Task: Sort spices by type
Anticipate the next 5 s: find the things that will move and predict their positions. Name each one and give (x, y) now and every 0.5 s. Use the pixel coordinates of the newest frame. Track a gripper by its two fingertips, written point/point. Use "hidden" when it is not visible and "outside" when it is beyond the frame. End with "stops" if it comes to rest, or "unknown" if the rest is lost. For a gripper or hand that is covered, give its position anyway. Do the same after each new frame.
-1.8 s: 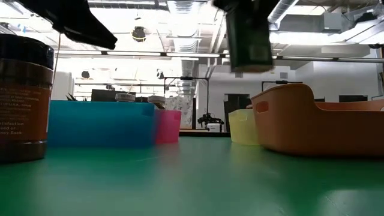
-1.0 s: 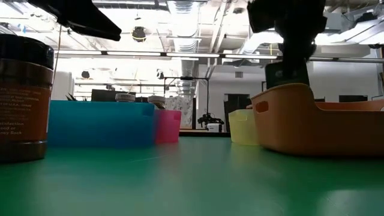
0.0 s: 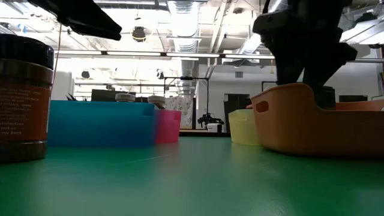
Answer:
dark green spice tin: hidden hidden hidden hidden hidden hidden hidden hidden (356, 79) (341, 109) (343, 118)
robot's left gripper: (121, 35)/(121, 29) (117, 43)/(111, 37) (113, 35)/(102, 28) (114, 33)/(103, 26) (114, 34)/(102, 27) (114, 34)/(102, 29) (114, 34)/(102, 29) (113, 36)/(101, 31) (113, 36)/(101, 31) (111, 40)/(99, 36) (111, 40)/(99, 36)
robot's right gripper: (281, 99)/(303, 102) (301, 35)/(326, 47) outside outside outside outside outside (383, 51)/outside (319, 78)/(330, 75) (302, 109)/(315, 106) (311, 79)/(326, 79)

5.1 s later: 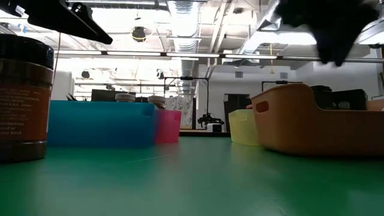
robot's left gripper: (111, 40)/(98, 37) (113, 36)/(101, 33) (118, 31)/(107, 28) (122, 37)/(117, 35) (123, 37)/(117, 34) (122, 38)/(116, 36) (123, 36)/(117, 34) (123, 36)/(117, 35) (123, 36)/(116, 34) (120, 34)/(111, 31) (120, 34)/(111, 31)
robot's right gripper: (325, 66)/(341, 68) outside outside outside outside outside outside outside outside outside outside

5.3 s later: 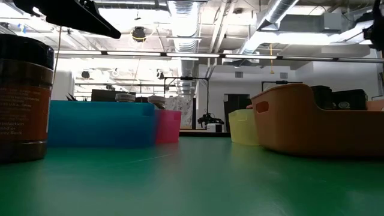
dark green spice tin: (311, 113) (311, 113) (311, 113) (311, 113) (310, 113) (309, 113) (301, 112) stops
dark green spice tin: (344, 118) (344, 118) (340, 118) (335, 118) (331, 118) (328, 118) (318, 116) stops
dark green spice tin: hidden hidden hidden (358, 67) (355, 84) (352, 105) (349, 108) (347, 116) (344, 119) stops
robot's left gripper: (120, 34)/(111, 31) (120, 34)/(111, 32) (120, 34)/(111, 32) (116, 41)/(107, 40) (116, 42)/(107, 40) (116, 42)/(107, 40) (115, 44)/(106, 43) (112, 49)/(102, 47) stops
robot's right gripper: outside outside outside (339, 66)/(347, 64) (329, 52)/(338, 52) (326, 97)/(335, 94) (317, 106)/(330, 107) (321, 107)/(337, 107) (333, 68)/(352, 67) outside outside

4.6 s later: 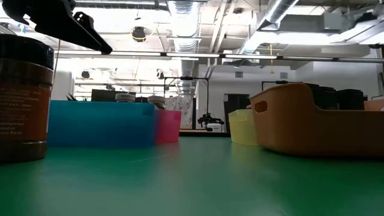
dark green spice tin: hidden hidden hidden hidden hidden (370, 66) (363, 89) (355, 112) (352, 122) stops
robot's left gripper: (111, 49)/(101, 47) (111, 49)/(101, 47) (111, 50)/(100, 47) (111, 50)/(99, 46) (112, 48)/(101, 44) (109, 52)/(99, 48) (102, 46)/(87, 39) (100, 41)/(81, 32) (80, 33)/(43, 8) (99, 34)/(78, 13) (82, 37)/(49, 5)
robot's right gripper: outside outside outside outside outside (358, 65)/(372, 67) (339, 93)/(351, 93) (313, 56)/(328, 62) (229, 35)/(239, 47) (199, 64)/(210, 70) (214, 59)/(223, 59)

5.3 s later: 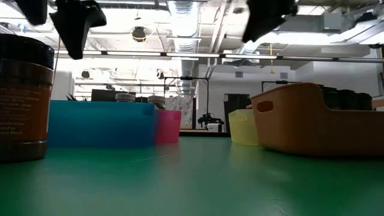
brown spice jar with orange label: (16, 98) (16, 98) (16, 98) (16, 98) (48, 79) (88, 60) (91, 89) (84, 108) (89, 114) stops
robot's left gripper: (78, 59)/(43, 31) (86, 51)/(50, 11) (82, 68)/(47, 37) (61, 101)/(10, 85) (49, 96)/(20, 85) (113, 46)/(104, 36) (100, 84)/(93, 82) (90, 101)/(82, 100) (100, 83)/(91, 81) (93, 35)/(57, 17) (46, 38)/outside
robot's right gripper: (241, 44)/(250, 43) (254, 28)/(262, 28) (252, 27)/(261, 27) (251, 27)/(260, 27) (250, 27)/(259, 27) (252, 24)/(260, 25) (251, 22)/(260, 23) (251, 24)/(259, 25) stops

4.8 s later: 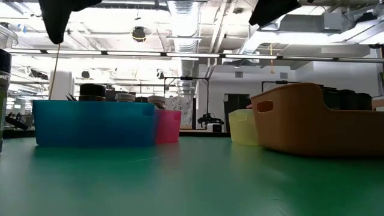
brown spice jar with orange label: (92, 114) (92, 114) (92, 114) (92, 114) (92, 114) (92, 114) (92, 114) (92, 114) (92, 114) (81, 114) (77, 114)
green herb jar with black lid: hidden hidden hidden (1, 99) (15, 89) (40, 72) (65, 56) (93, 53) (124, 58) (106, 91) (103, 103)
robot's left gripper: (57, 44)/outside (9, 34)/outside (5, 54)/outside (9, 79)/outside (3, 78)/outside (0, 77)/outside (38, 59)/outside (113, 39)/(90, 28) (119, 52)/(105, 44) (102, 79)/(90, 74) (91, 92)/(74, 88)
robot's right gripper: (249, 25)/(258, 26) (249, 24)/(257, 25) (248, 23)/(256, 24) (249, 21)/(257, 23) (249, 20)/(257, 22) (249, 20)/(257, 21) (249, 20)/(257, 21) (250, 20)/(258, 22) (257, 9)/(263, 13) stops

